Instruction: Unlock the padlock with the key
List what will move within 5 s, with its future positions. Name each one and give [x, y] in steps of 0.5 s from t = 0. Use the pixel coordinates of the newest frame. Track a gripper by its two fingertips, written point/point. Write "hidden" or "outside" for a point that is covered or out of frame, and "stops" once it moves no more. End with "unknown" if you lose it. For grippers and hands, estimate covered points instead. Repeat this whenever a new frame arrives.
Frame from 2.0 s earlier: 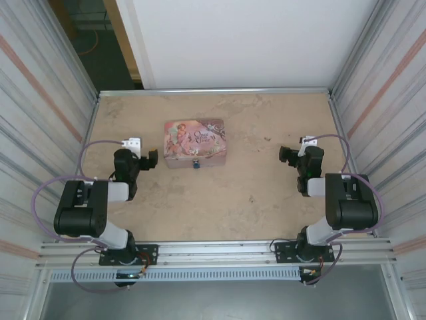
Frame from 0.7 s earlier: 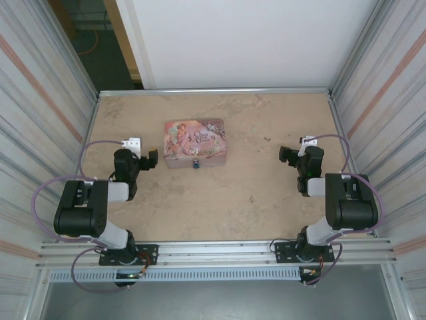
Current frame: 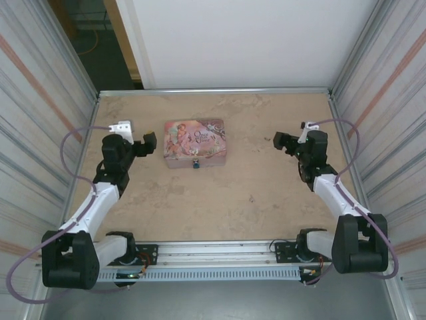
small blue padlock: [196, 164] [196, 164] [196, 164] [200, 161] [204, 159] [207, 157] stops
robot's left gripper: [128, 135]/[151, 133] [146, 150]/[164, 142] [165, 151]/[179, 143] [174, 151]/[189, 145] [175, 150]/[191, 144] [163, 146]/[180, 141] [163, 173]/[179, 168] [165, 177]/[182, 172] stops
robot's right gripper: [279, 134]/[300, 139] [229, 148]/[247, 152] [214, 146]/[231, 150] [215, 136]/[231, 142] [218, 132]/[235, 138] [234, 141]/[252, 145] [246, 183]/[262, 185] [251, 195]/[260, 197] [251, 198]/[257, 199] [250, 198]/[255, 199] [251, 198]/[253, 199]

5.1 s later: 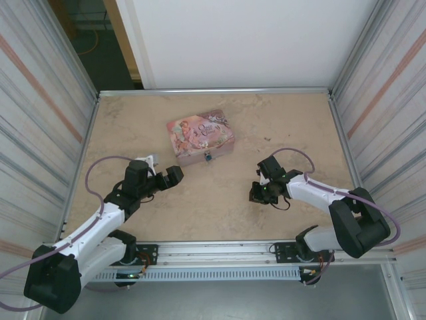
small metal key: hidden hidden hidden hidden hidden hidden hidden hidden [227, 152] [220, 153] [218, 154]
robot's left gripper: [165, 178]/[182, 172] [165, 175]/[182, 169] [165, 173]/[182, 168] [165, 173]/[182, 168] [165, 172]/[182, 167] [165, 173]/[182, 168] [164, 172]/[181, 168] [182, 153]/[194, 156] [200, 140]/[203, 146] [214, 146]/[215, 151] [218, 150]/[218, 154]
robot's right gripper: [251, 198]/[253, 199] [250, 197]/[251, 197] [251, 195]/[252, 196] [250, 197]/[254, 198] [248, 196]/[252, 197] [248, 196]/[250, 197] [246, 191]/[246, 191] [242, 166]/[242, 166] [229, 146]/[229, 145] [222, 153]/[222, 153] [219, 155]/[219, 154]

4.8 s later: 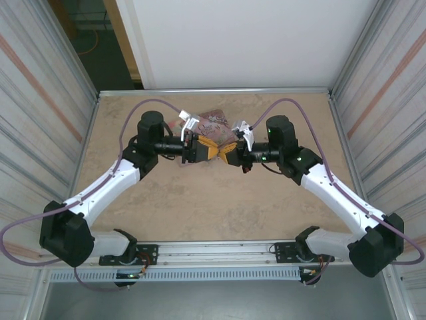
small metal key: [218, 153] [218, 155] [216, 155] [214, 150] [212, 146] [210, 143] [210, 144] [210, 144] [224, 147] [246, 149] [256, 151]
robot's left gripper: [217, 148]/[217, 153] [219, 151]/[219, 154] [219, 152]/[219, 152] [213, 143]/[213, 143] [210, 137]/[210, 137] [210, 137]/[210, 137] [210, 137]/[210, 137] [209, 137]/[209, 137] [197, 133]/[206, 141] [207, 127]/[219, 131] [220, 131]/[231, 135]
robot's right gripper: [220, 154]/[220, 154] [219, 156]/[219, 156] [219, 156]/[219, 156] [224, 146]/[227, 140] [215, 150]/[217, 144] [210, 149]/[213, 144] [210, 146]/[211, 145] [211, 145]/[211, 145] [223, 150]/[223, 150] [250, 152]/[250, 152] [260, 158]/[260, 158]

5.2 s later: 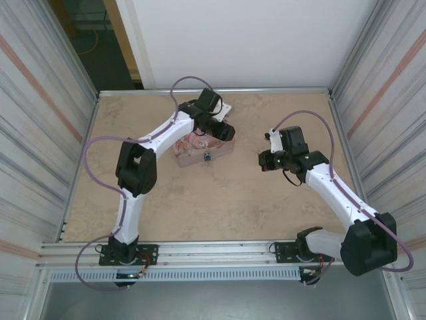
small blue padlock: [208, 157] [205, 160] [203, 163] [204, 163] [204, 163] [203, 163] [198, 155] [195, 150] stops
small metal key: [258, 152] [260, 152] [261, 152] [258, 152] [253, 153] [248, 153] [246, 153] [241, 150] [228, 141] [220, 134] [219, 135]
robot's left gripper: [221, 132]/[232, 136] [226, 139]/[236, 145] [220, 159]/[230, 165] [215, 153]/[225, 160] [181, 158]/[193, 159] [183, 162]/[194, 159] [181, 146]/[191, 142] [178, 145]/[188, 144] [179, 151]/[190, 154] [187, 145]/[196, 151] [190, 147]/[199, 153]
robot's right gripper: [260, 159]/[260, 158] [262, 159]/[262, 159] [264, 159]/[264, 159] [261, 159]/[261, 159] [255, 160]/[255, 160] [248, 159]/[249, 159] [248, 159]/[249, 159] [244, 158]/[244, 158] [227, 145]/[227, 145] [219, 138]/[219, 138] [220, 139]/[220, 139]

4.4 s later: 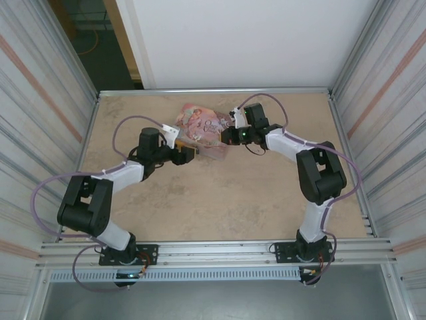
pink illustrated box: [204, 131] [203, 131] [202, 131] [201, 131] [201, 131] [202, 131] [205, 133] [209, 136] [214, 141] [218, 145] [219, 145]
small metal key: [220, 133] [219, 135] [219, 136] [218, 137] [218, 137] [219, 138] [220, 140] [223, 146] [229, 157] [233, 167] [228, 173]
robot's left gripper: [186, 145]/[196, 151] [190, 147]/[199, 152] [190, 150]/[197, 155] [189, 152]/[196, 155] [191, 149]/[197, 153] [194, 150]/[199, 153] [195, 150]/[199, 151] [201, 157]/[204, 158] [207, 166]/[210, 166] [210, 166]/[213, 165] [212, 167]/[215, 166]
robot's right gripper: [220, 138]/[220, 138] [220, 138]/[220, 138] [217, 141]/[218, 141] [217, 141]/[218, 141] [217, 141]/[218, 141] [218, 141]/[218, 141] [218, 142]/[218, 142] [224, 148]/[224, 148] [235, 156]/[235, 156] [235, 171]/[235, 171] [229, 180]/[229, 180]

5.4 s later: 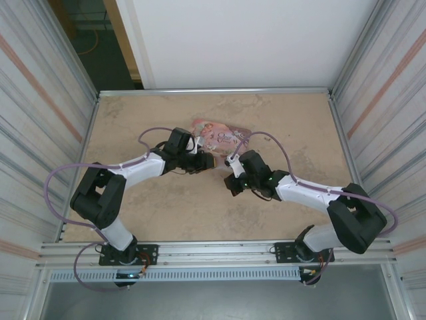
small metal key: [224, 177] [221, 175] [219, 173] [219, 171] [218, 170] [218, 169] [217, 169] [216, 168] stops
robot's right gripper: [225, 181]/[225, 180] [223, 179]/[223, 179] [221, 176]/[221, 176] [221, 174]/[221, 174] [219, 174]/[220, 173] [219, 172]/[220, 172] [219, 172]/[219, 172] [218, 171]/[218, 171] [216, 169]/[216, 169] [216, 168]/[217, 168] [217, 166]/[218, 166]

